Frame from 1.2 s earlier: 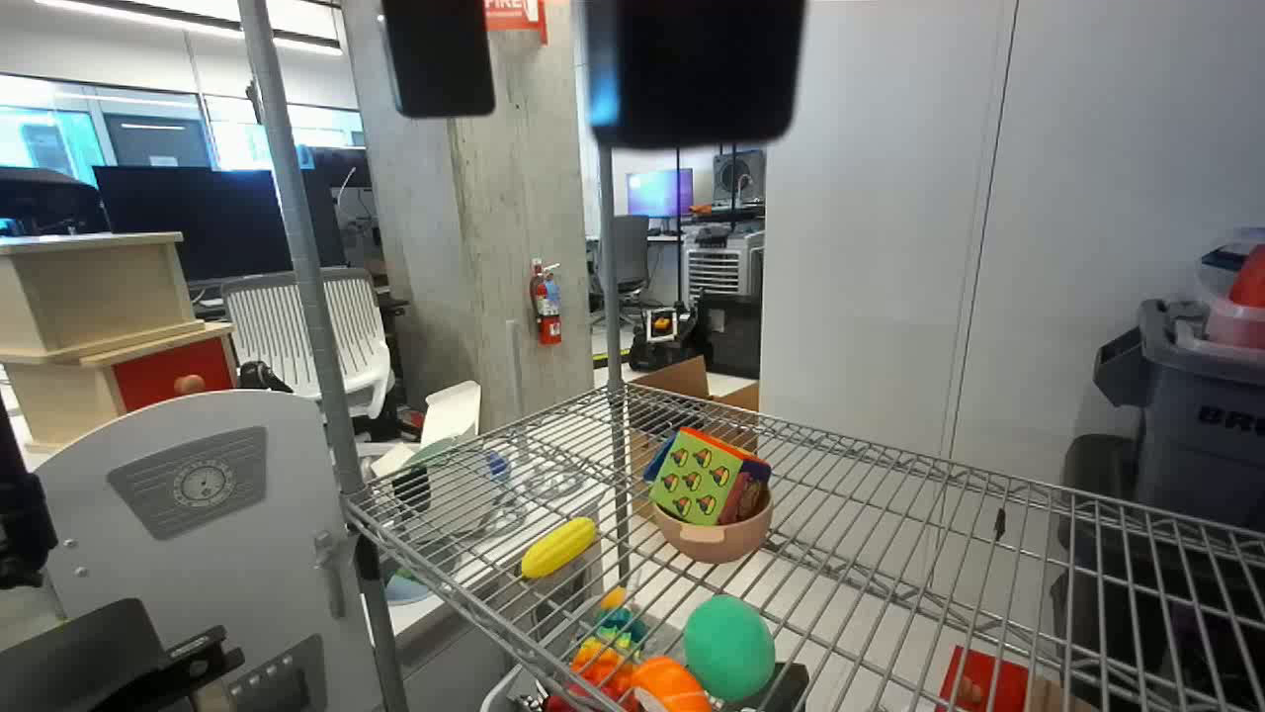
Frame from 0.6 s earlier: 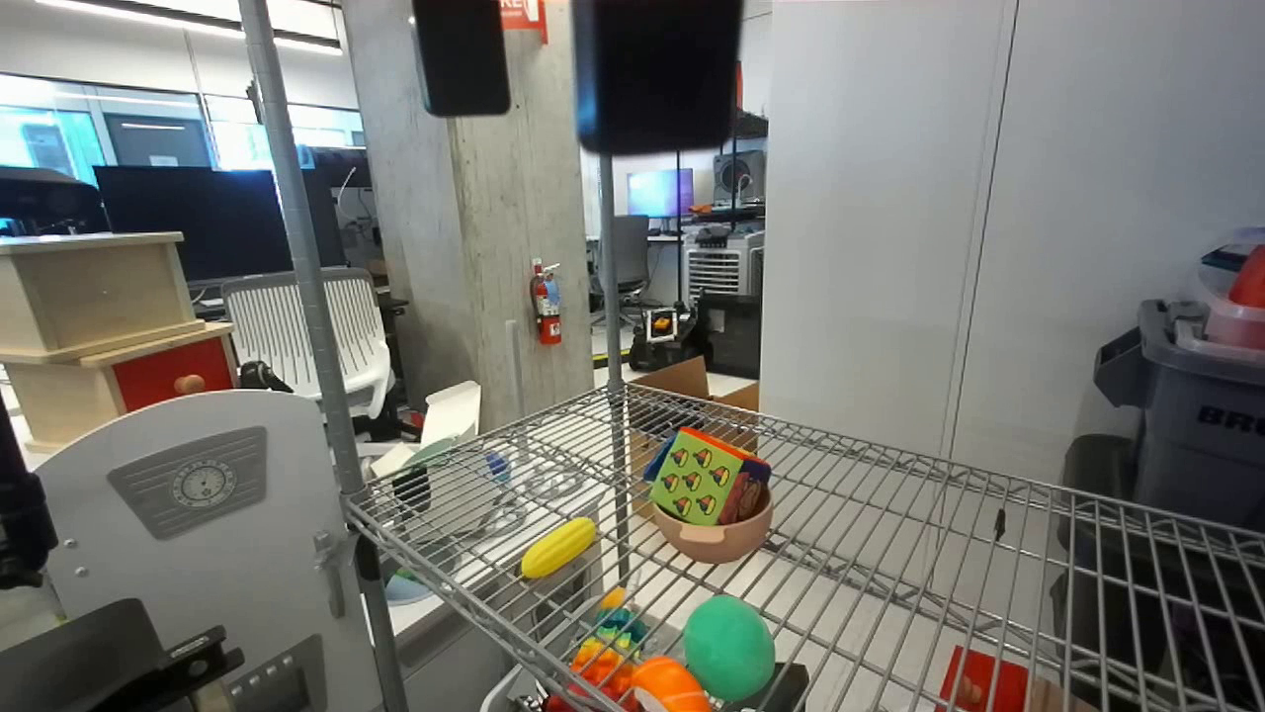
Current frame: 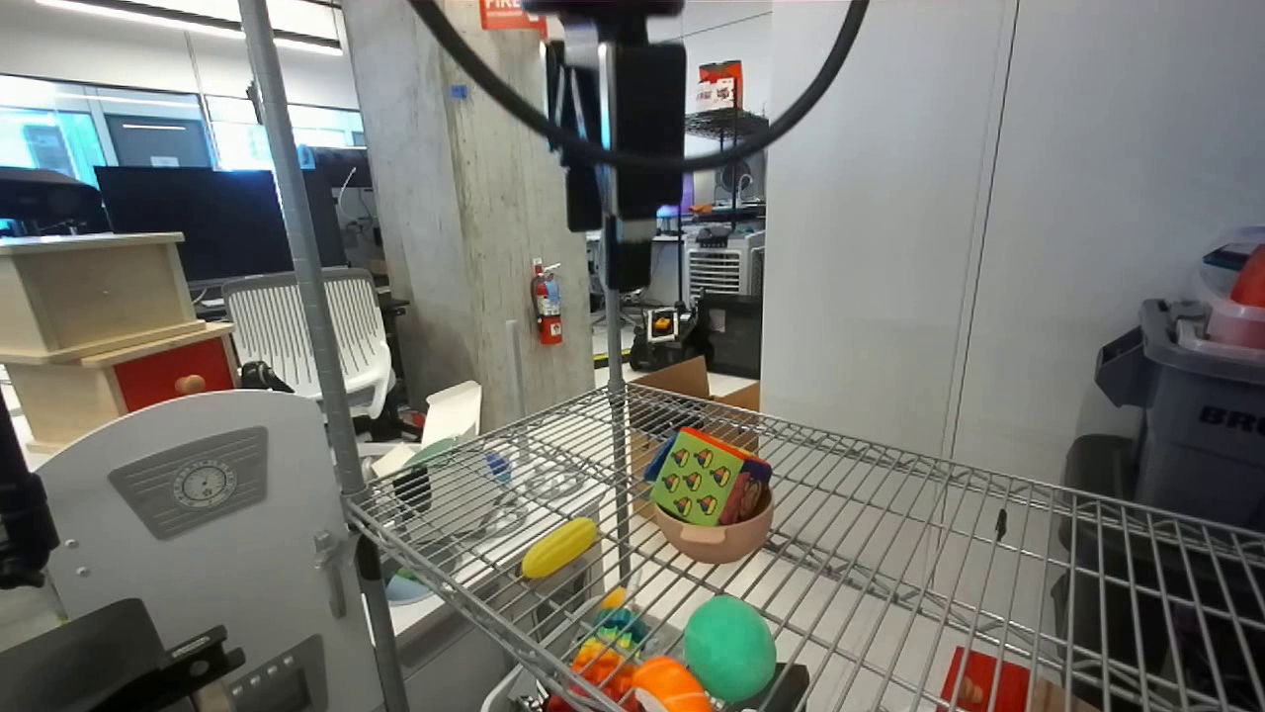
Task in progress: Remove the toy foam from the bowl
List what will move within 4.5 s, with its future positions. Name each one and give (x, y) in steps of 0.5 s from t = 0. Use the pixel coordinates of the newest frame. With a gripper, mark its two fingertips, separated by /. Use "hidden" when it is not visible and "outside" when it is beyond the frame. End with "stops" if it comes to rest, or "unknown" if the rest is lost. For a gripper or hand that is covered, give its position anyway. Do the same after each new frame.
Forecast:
colorful foam toy cube: (708, 485) (708, 485) (708, 485) (697, 498) (699, 491) (694, 452) (663, 401) (602, 391) (583, 467) (577, 467)
gripper: (625, 286)/(587, 235) (664, 380)/(667, 333) (703, 446)/(716, 403) (665, 482)/(683, 455) (680, 466)/(688, 456) (688, 445)/(689, 444) (657, 362)/(657, 361) (577, 360)/(577, 359) (573, 451)/(572, 448) (602, 414)/(592, 400)

